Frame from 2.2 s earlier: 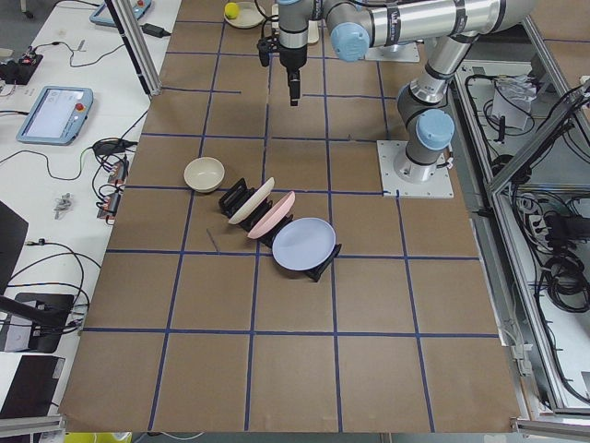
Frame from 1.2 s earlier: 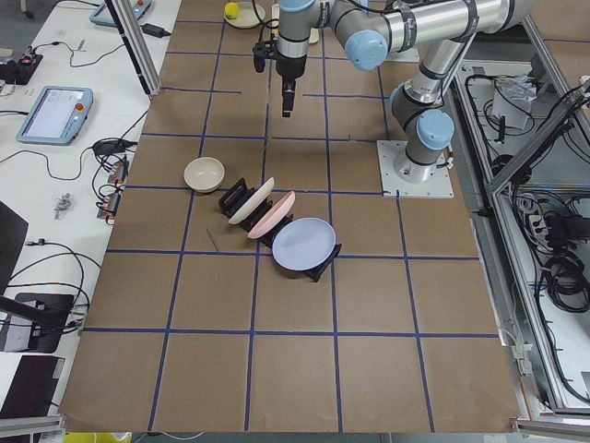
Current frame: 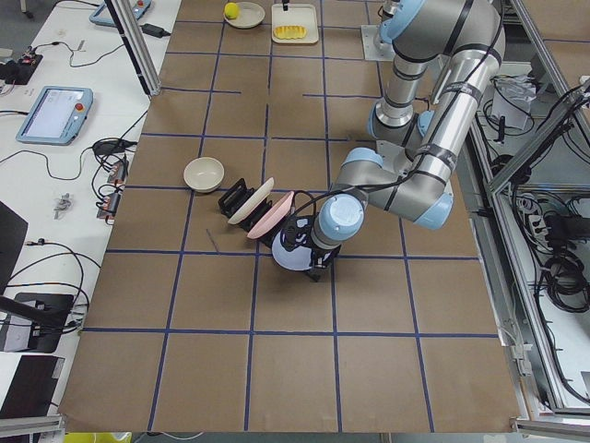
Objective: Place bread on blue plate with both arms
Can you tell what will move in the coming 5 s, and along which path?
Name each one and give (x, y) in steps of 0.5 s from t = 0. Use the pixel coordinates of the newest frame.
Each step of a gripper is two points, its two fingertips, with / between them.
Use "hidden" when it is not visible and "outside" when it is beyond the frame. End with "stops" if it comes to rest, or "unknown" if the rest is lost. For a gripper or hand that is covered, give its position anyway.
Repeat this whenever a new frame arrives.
blue plate: (303, 244) (303, 244) (304, 242) (304, 241) (304, 241) (304, 240) (308, 221) (318, 180) (329, 139) (315, 116) (290, 99)
robot's left gripper: (314, 263)/(316, 232) (299, 267)/(302, 238) (295, 275)/(298, 246) (292, 280)/(295, 251) (291, 277)/(294, 253) (294, 267)/(294, 265) (297, 257)/(297, 256) (318, 211)/(318, 209) (323, 167)/(323, 165) (301, 136)/(301, 134) (287, 103)/(286, 102)
robot's right gripper: (285, 13)/(280, 2) (289, 22)/(286, 12) (288, 28)/(286, 18) (287, 29)/(288, 19) (289, 32)/(291, 22) (288, 36)/(290, 26) (286, 38)/(288, 28) (285, 40)/(287, 30) (286, 39)/(287, 29) (287, 41)/(288, 34) (287, 39)/(287, 37)

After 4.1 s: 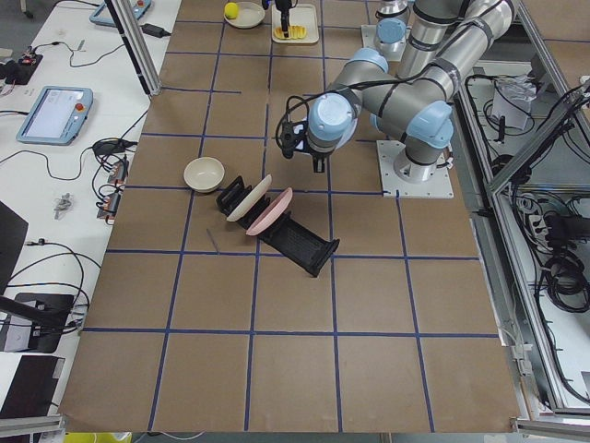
blue plate: (332, 127) (308, 111) (283, 94) (265, 83) (268, 92) (271, 100) stops
yellow bread: (290, 32) (289, 29) (287, 26) (285, 22) (284, 20) (282, 18) (284, 29) (275, 48) (266, 67) (261, 80) (262, 84)
robot's left gripper: (316, 156)/(316, 154) (297, 126)/(297, 125) (282, 99)/(281, 98) (269, 100)/(268, 98) (269, 111)/(265, 98) (268, 139)/(269, 119) (277, 156)/(280, 136) (284, 122)/(288, 100) (276, 93)/(278, 73) (277, 86)/(278, 65) (277, 87)/(279, 66)
robot's right gripper: (286, 40)/(287, 30) (288, 41)/(288, 35) (286, 37)/(286, 35) (281, 26)/(281, 24) (275, 18)/(275, 16) (278, 25)/(278, 23) (281, 38)/(280, 36) (272, 54)/(272, 52) (263, 76)/(262, 74) (258, 87)/(258, 85) (260, 93)/(259, 88)

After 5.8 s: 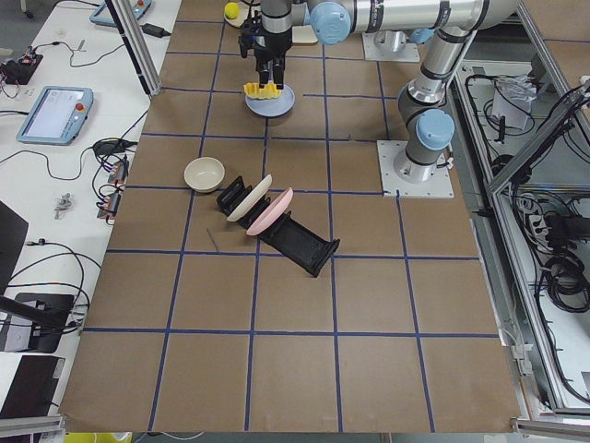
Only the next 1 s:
robot's right gripper: (262, 91)/(259, 75) (248, 42)/(246, 27) outside

